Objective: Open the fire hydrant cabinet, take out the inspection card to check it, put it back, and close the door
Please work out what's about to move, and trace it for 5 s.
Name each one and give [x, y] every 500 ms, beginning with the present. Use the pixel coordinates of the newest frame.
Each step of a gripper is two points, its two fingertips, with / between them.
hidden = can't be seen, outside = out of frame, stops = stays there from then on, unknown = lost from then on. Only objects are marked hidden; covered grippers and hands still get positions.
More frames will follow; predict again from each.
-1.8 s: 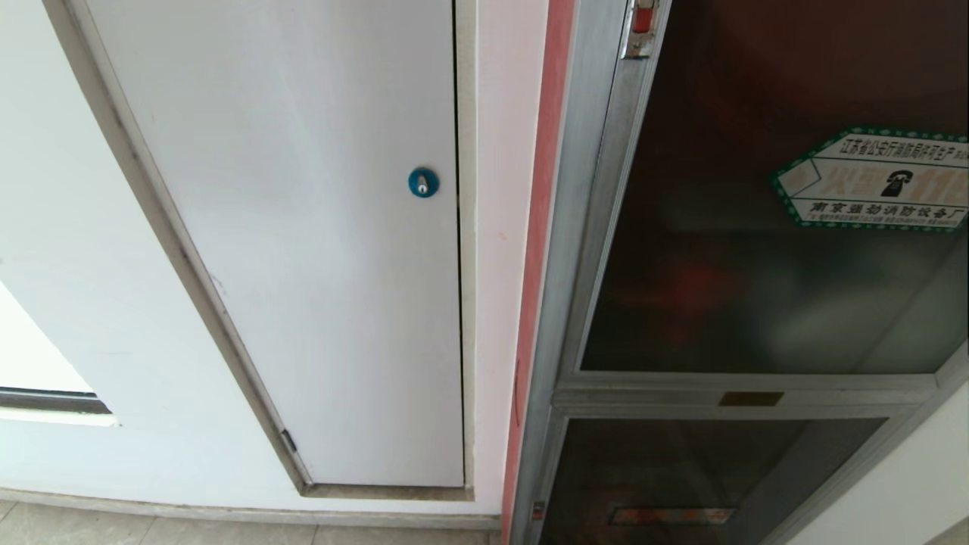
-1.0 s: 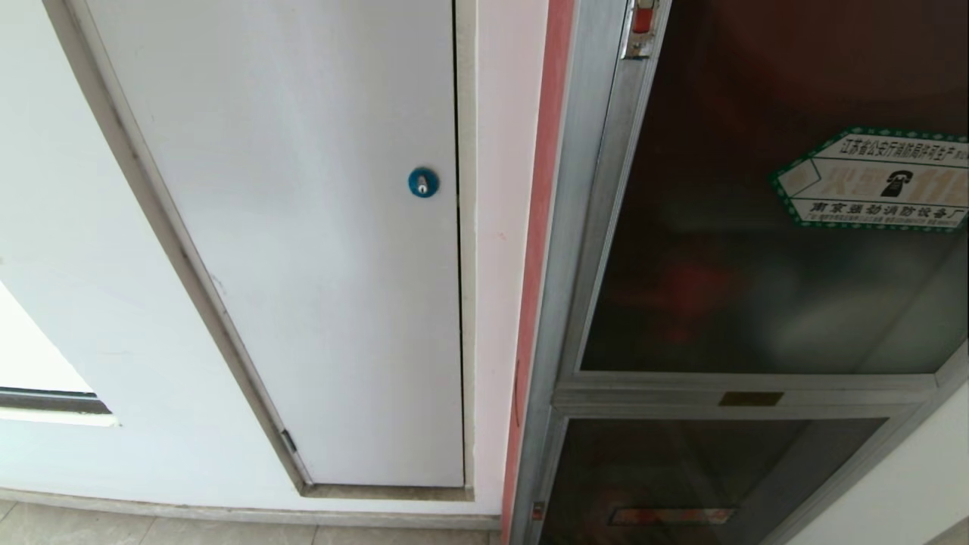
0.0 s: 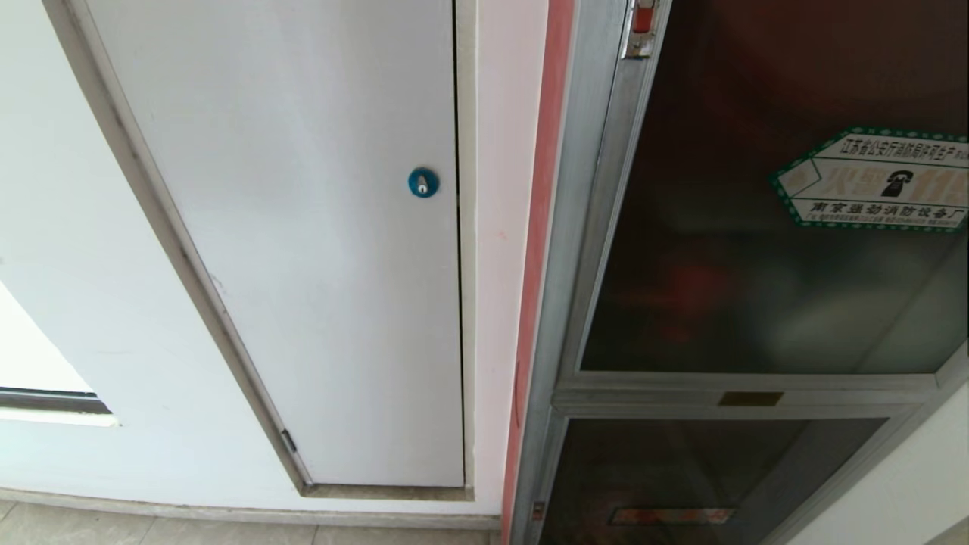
right gripper: outside outside outside outside [778, 19]/[780, 27] [704, 16]/[706, 24] [674, 10]/[675, 17] [648, 3]/[650, 10] [636, 7]/[639, 14] [631, 12]/[634, 19] [633, 21]/[636, 27]

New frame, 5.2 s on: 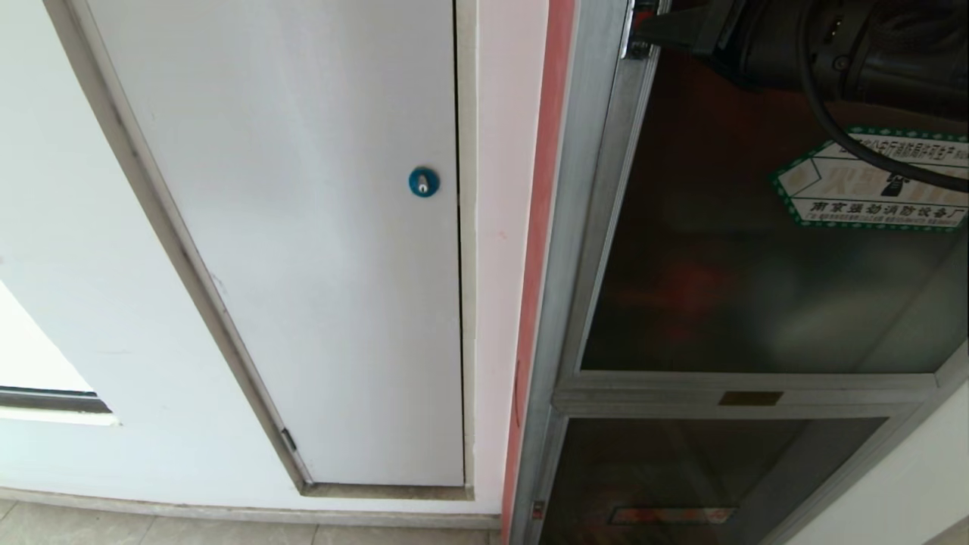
right gripper: [634, 26]/[637, 32] [655, 24]/[658, 31] [673, 24]/[677, 32] [670, 37]/[681, 42] [667, 50]/[685, 52] [670, 52]/[696, 52] [698, 8]/[739, 11] [659, 2]/[700, 5] [625, 7]/[671, 10] [622, 5]/[666, 8] [623, 6]/[661, 9]

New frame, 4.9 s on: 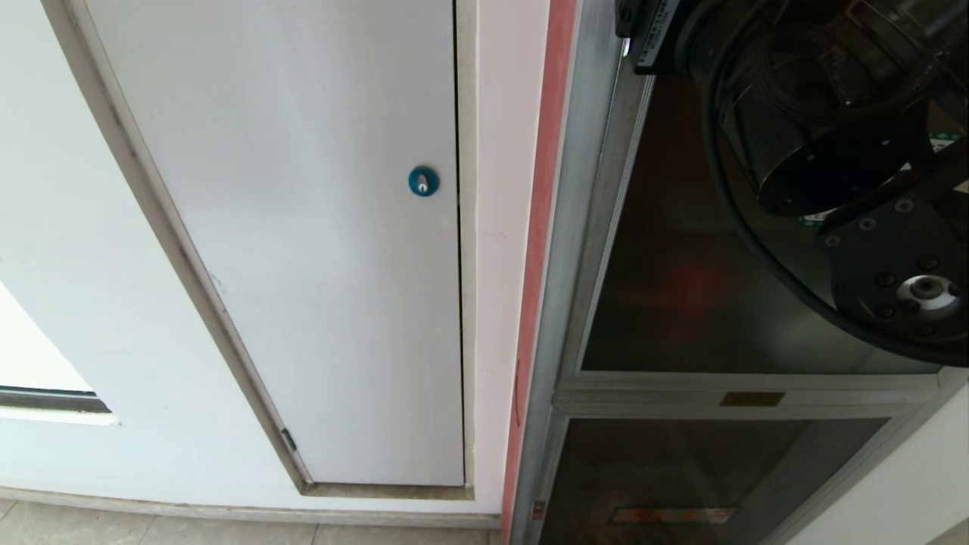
right gripper: [621, 6]/[663, 9] [630, 7]/[656, 9] [634, 10]/[650, 12] [636, 11]/[651, 12] [641, 11]/[657, 12] [649, 11]/[665, 12] [660, 12]/[675, 13] [669, 15]/[684, 16] [662, 13]/[692, 16] [647, 24]/[697, 28] [657, 42]/[704, 47]

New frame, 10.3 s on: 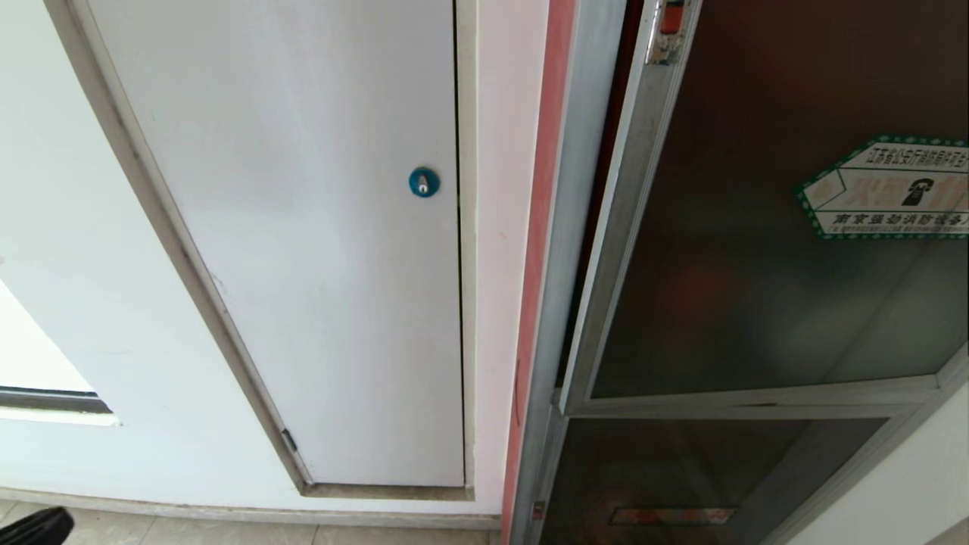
metal-framed glass cabinet door: [793, 200] [793, 200] [793, 200] [793, 200] [793, 200] [794, 200] [795, 201] [796, 201] [805, 214] [827, 244] [860, 303]
left gripper: [64, 512]/[70, 521] [247, 386]/[249, 393] [406, 301]/[406, 307] [486, 255]/[486, 260] [547, 244]/[547, 248] [573, 246]/[573, 251] [586, 248]/[586, 254] [598, 251]/[598, 257] [617, 271]/[617, 277] [653, 316]/[653, 322] [711, 369]/[710, 376]

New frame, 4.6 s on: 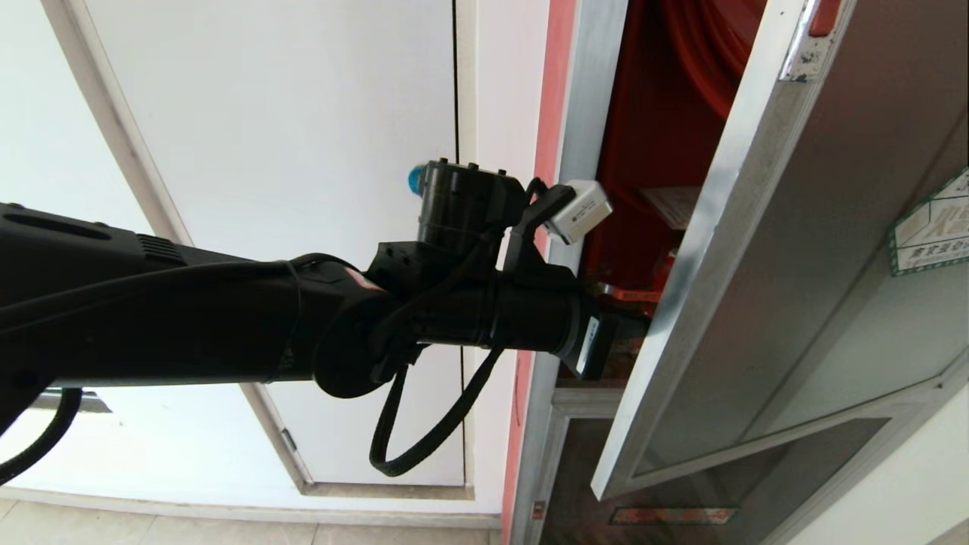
metal-framed glass cabinet door: [831, 250] [867, 317] [902, 466] [928, 463] [939, 456] stops
left gripper: [660, 325]/[660, 332] [724, 379]/[723, 387] [815, 463]/[812, 472] [920, 540]/[917, 541] outside outside outside [585, 434]/[583, 441] [418, 386]/[416, 394] outside outside

